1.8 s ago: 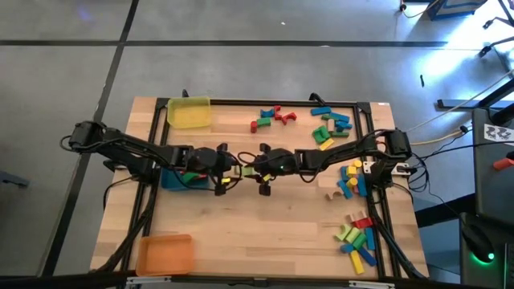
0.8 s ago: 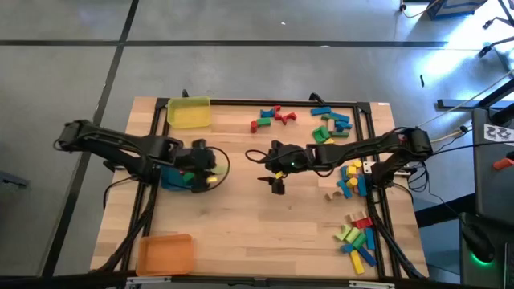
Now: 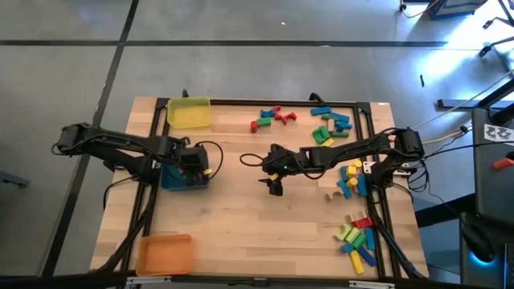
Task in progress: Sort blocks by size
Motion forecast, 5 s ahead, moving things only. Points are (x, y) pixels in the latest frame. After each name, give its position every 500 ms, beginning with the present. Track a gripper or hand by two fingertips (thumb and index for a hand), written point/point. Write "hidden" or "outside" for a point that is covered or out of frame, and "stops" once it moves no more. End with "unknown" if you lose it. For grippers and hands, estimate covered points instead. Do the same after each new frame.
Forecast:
green arch block: (263, 122) (263, 122) (263, 122) (263, 122) (263, 122) (265, 121) (266, 120) (265, 120) (264, 120) (257, 120) (234, 135)
red cylinder block: (254, 127) (254, 127) (254, 127) (254, 127) (254, 127) (252, 128) (248, 131) stops
robot's left gripper: (197, 160)/(199, 167) (196, 156)/(199, 165) (227, 145)/(229, 155) (242, 126)/(246, 136) (254, 111)/(258, 121) (257, 112)/(262, 122) (258, 114)/(262, 123) (260, 118)/(262, 128) (261, 121)/(262, 126) (255, 118)/(256, 124) (223, 133)/(224, 140)
robot's right gripper: (259, 180)/(260, 166) (261, 175)/(263, 161) (287, 162)/(292, 150) (297, 167)/(303, 154) (295, 172)/(301, 159) (294, 172)/(299, 160) (293, 172)/(298, 160) (292, 172)/(298, 160) (291, 172)/(297, 160) (288, 172)/(294, 160) (275, 173)/(279, 160)

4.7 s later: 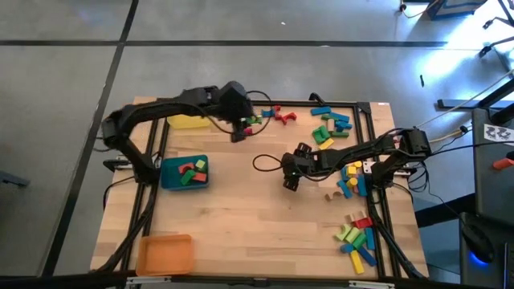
green arch block: (254, 120) (224, 142) hidden hidden hidden hidden hidden (197, 182) stops
hand on the right: outside outside outside outside outside outside outside (328, 282)/(331, 267) (324, 275)/(323, 260) (320, 272)/(317, 259) (316, 280)/(316, 270)
robot's left gripper: (248, 119)/(249, 125) (215, 141)/(216, 148) (195, 164)/(197, 170) (195, 173)/(196, 179) (195, 172)/(197, 182) (210, 152)/(213, 163) (226, 151)/(227, 163) (226, 143)/(229, 154) stops
robot's right gripper: (284, 172)/(289, 160) (271, 174)/(275, 161) (271, 174)/(275, 161) (271, 174)/(275, 161) (271, 174)/(275, 161) (272, 168)/(277, 156) (283, 141)/(289, 128) (292, 116)/(296, 103) (290, 119)/(292, 107) (289, 123)/(290, 114) (290, 121)/(291, 119)

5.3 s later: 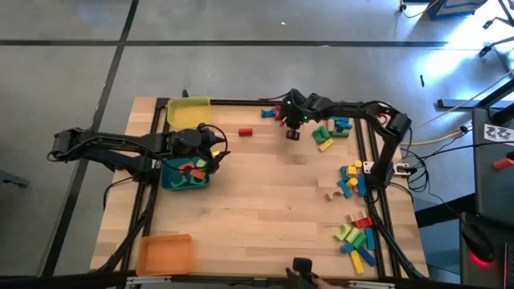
red arch block: (285, 120) (262, 140) (234, 155) (213, 159) (198, 171) (196, 174) (194, 177) stops
hand on the right: (311, 286)/(313, 278) outside outside outside outside outside outside outside (313, 282)/(312, 270) stops
robot's left gripper: (226, 141)/(230, 152) (222, 150)/(225, 161) (213, 138)/(215, 150) (213, 136)/(214, 148) (213, 136)/(214, 149) (213, 136)/(214, 149) (213, 136)/(214, 149) (214, 136)/(216, 148) (220, 135)/(223, 147) stops
robot's right gripper: (286, 124)/(286, 122) (261, 142)/(261, 140) (231, 154)/(232, 151) (208, 159)/(209, 157) (197, 169)/(198, 166) (200, 173)/(201, 164) (227, 156)/(228, 146) (264, 127)/(267, 118) (281, 114)/(285, 106) (279, 120)/(282, 112) (279, 121)/(279, 118)

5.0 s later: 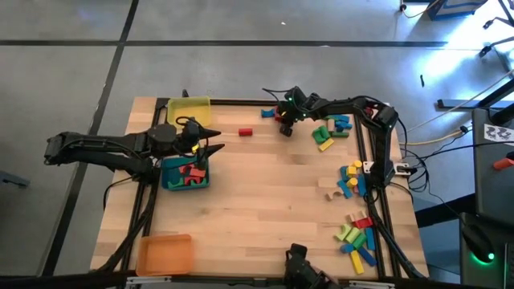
red arch block: (278, 114) (268, 123) (258, 132) (249, 141) (246, 142) (243, 141) (231, 146) (217, 152) (209, 155) hidden hidden
robot's left gripper: (221, 133)/(225, 144) (221, 134)/(225, 145) (229, 141)/(233, 150) (242, 143)/(247, 149) (243, 141)/(249, 147) (244, 138)/(249, 144) (246, 141)/(249, 145) (230, 147)/(232, 153) (196, 160)/(198, 166) (192, 169)/(194, 175) (191, 171)/(194, 176)
robot's right gripper: (279, 121)/(279, 118) (278, 121)/(279, 119) (264, 142)/(264, 140) (251, 145)/(251, 143) (250, 147)/(250, 145) (246, 150)/(246, 148) (244, 150)/(244, 147) (265, 173)/(263, 159) (270, 181)/(270, 168) (272, 183)/(272, 170) (269, 171)/(270, 158)

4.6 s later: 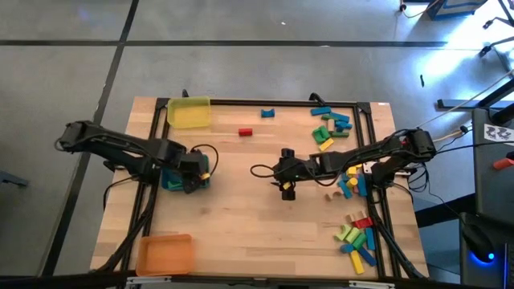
blue arch block: (267, 113) (267, 113) (267, 113) (267, 113) (268, 114) (268, 114) (268, 114) (268, 114) (268, 115) (246, 137) (220, 164)
hand on the right: outside outside outside (314, 287)/(316, 279) (312, 278)/(312, 268) (310, 269)/(309, 257) (309, 265)/(307, 251) (308, 266)/(306, 253) (308, 268)/(305, 255) outside outside
robot's left gripper: (192, 171)/(194, 176) (191, 169)/(194, 176) (194, 164)/(199, 173) (215, 140)/(220, 151) (221, 128)/(225, 139) (219, 125)/(224, 136) (219, 125)/(224, 136) (219, 125)/(224, 136) (219, 125)/(224, 136) (221, 137)/(225, 148) (217, 136)/(219, 149)
robot's right gripper: (271, 183)/(272, 170) (269, 166)/(270, 154) (273, 143)/(276, 131) (278, 119)/(282, 107) (273, 108)/(276, 98) (271, 115)/(273, 105) (272, 120)/(272, 110) (271, 122)/(272, 114) (271, 119)/(272, 114) (254, 136)/(253, 130) (223, 167)/(222, 160)

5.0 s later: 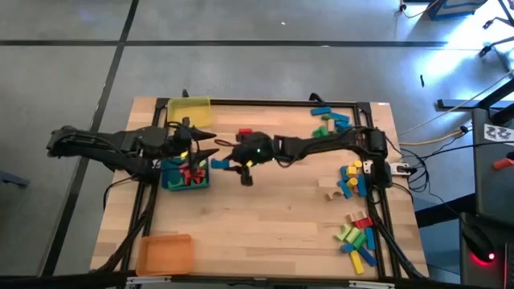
blue arch block: (220, 164) (201, 169) (198, 169) (182, 174) (175, 179) stops
robot's right gripper: (223, 167)/(222, 160) (202, 173)/(202, 166) (199, 172)/(199, 166) (200, 171)/(202, 158) (226, 167)/(228, 153) (257, 176)/(258, 161) (294, 168)/(301, 156) (322, 188)/(329, 175) (341, 199)/(344, 186) (334, 197)/(335, 188) (327, 200)/(329, 192)

